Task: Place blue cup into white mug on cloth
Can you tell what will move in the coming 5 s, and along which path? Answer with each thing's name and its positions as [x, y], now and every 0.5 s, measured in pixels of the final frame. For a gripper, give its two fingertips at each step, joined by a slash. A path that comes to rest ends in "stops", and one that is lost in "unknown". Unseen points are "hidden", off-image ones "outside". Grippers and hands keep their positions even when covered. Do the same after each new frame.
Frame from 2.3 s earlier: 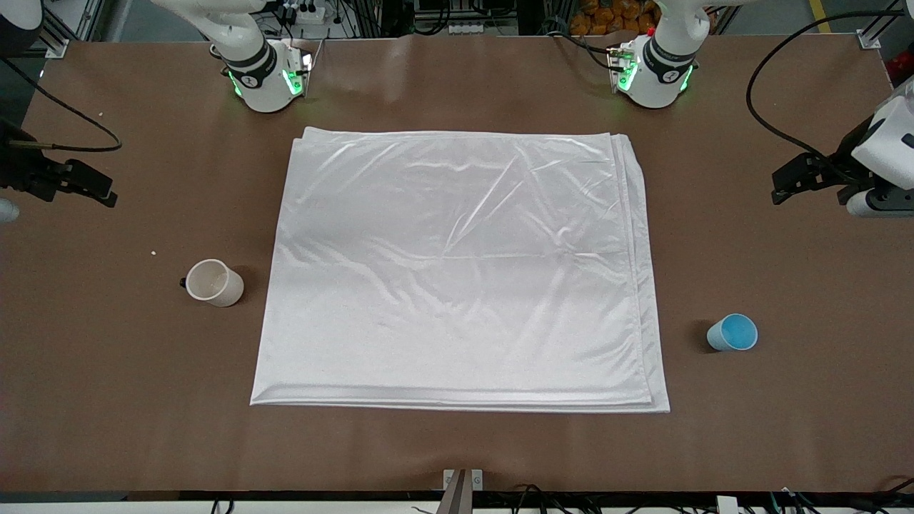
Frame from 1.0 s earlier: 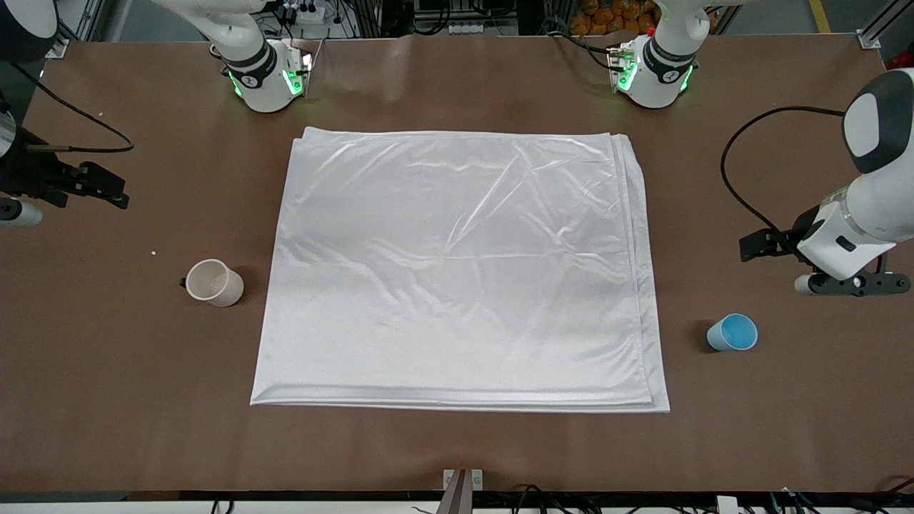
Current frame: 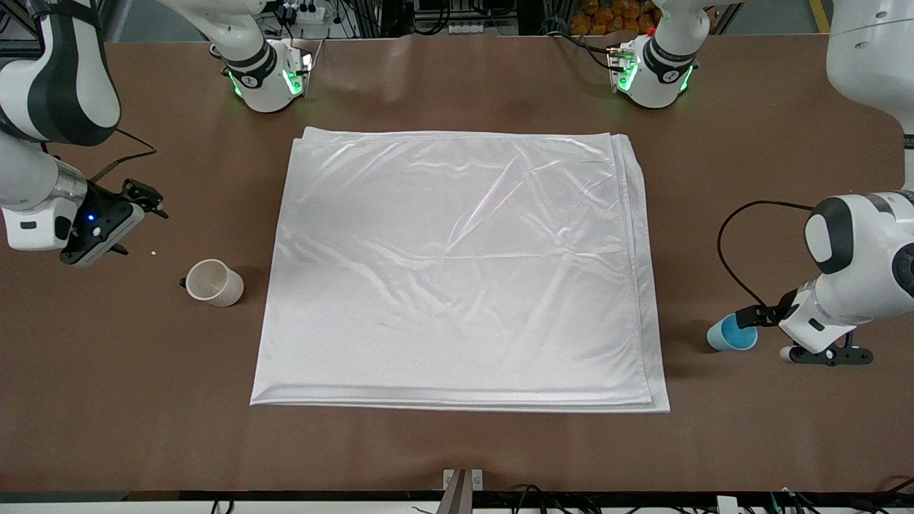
white mug: [214, 283] [214, 283] [214, 283] [214, 283] [214, 283] [211, 283] [216, 284] [260, 281] [304, 279] [374, 267] [438, 264]
blue cup: [733, 333] [733, 333] [733, 333] [733, 333] [733, 333] [732, 334] [730, 335] [725, 335] [719, 334] [657, 326] [580, 306]
robot's left gripper: [741, 325]/[786, 325] [727, 341]/[770, 342] [728, 345]/[770, 346] [752, 351]/[796, 350] [739, 344]/[780, 343] [727, 341]/[761, 341] [742, 343]/[744, 343] [751, 341]/[753, 341] [744, 336]/[746, 336] [667, 328]/[669, 328] [590, 306]/[592, 306]
robot's right gripper: [126, 249]/[163, 216] [152, 280]/[173, 241] [162, 298]/[173, 259] [168, 300]/[176, 262] [181, 307]/[187, 270] [185, 303]/[190, 277] [174, 295]/[176, 288] [190, 303]/[191, 295] [263, 297]/[265, 289] [340, 282]/[341, 274] [402, 278]/[403, 270]

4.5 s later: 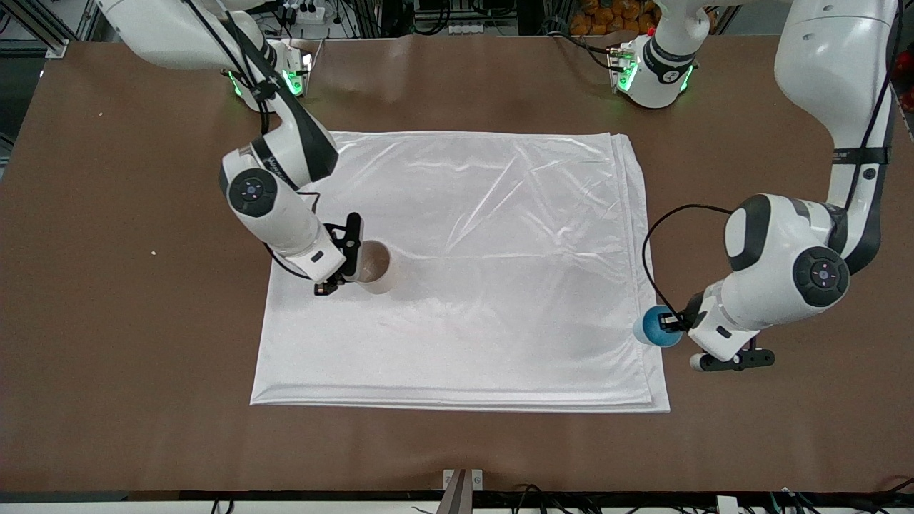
white mug: [374, 267] [438, 264] stops
blue cup: [657, 326] [580, 306] [518, 280] [484, 258] [460, 254] [439, 253] [438, 259] [441, 261] stops
robot's left gripper: [667, 328]/[669, 328] [590, 306]/[592, 306] [531, 280]/[533, 280] [500, 261]/[501, 260] [468, 250]/[470, 250] [454, 252]/[456, 252] [448, 257]/[450, 257] [448, 258]/[450, 258] [433, 261]/[461, 258] [437, 267]/[478, 262] [518, 315]/[560, 310]
robot's right gripper: [340, 282]/[341, 274] [402, 278]/[403, 270] [409, 279]/[409, 268] [389, 292]/[395, 255] [291, 287]/[315, 246] [178, 229]/[225, 194] [100, 215]/[155, 188] [71, 206]/[134, 197] [77, 205]/[138, 199] [59, 205]/[119, 202] [53, 209]/[111, 208]

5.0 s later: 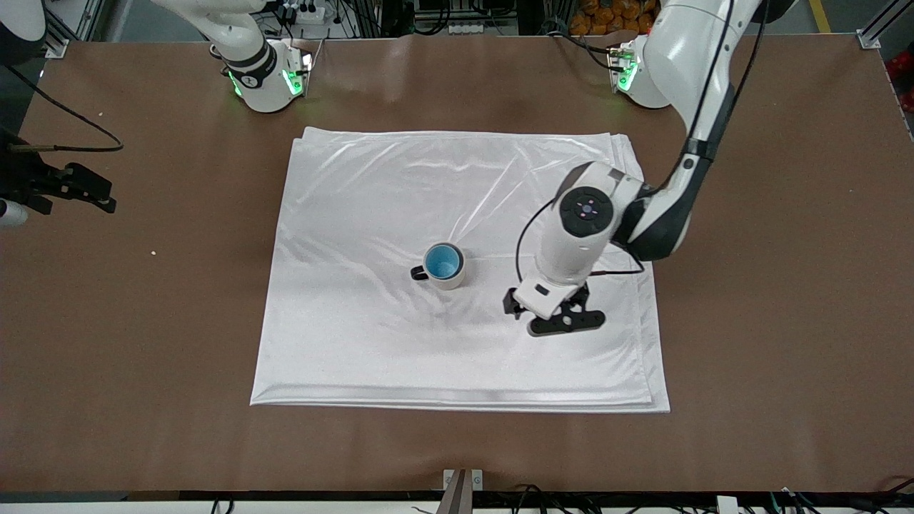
robot's left gripper: [518, 315]/[560, 310] [652, 329]/[699, 327] [683, 283]/[730, 282] [706, 231]/[756, 228] [765, 200]/[818, 193] [769, 200]/[825, 195] [770, 192]/[827, 187] [763, 192]/[820, 187] [763, 193]/[820, 190] [765, 202]/[823, 203] [765, 203]/[823, 204]

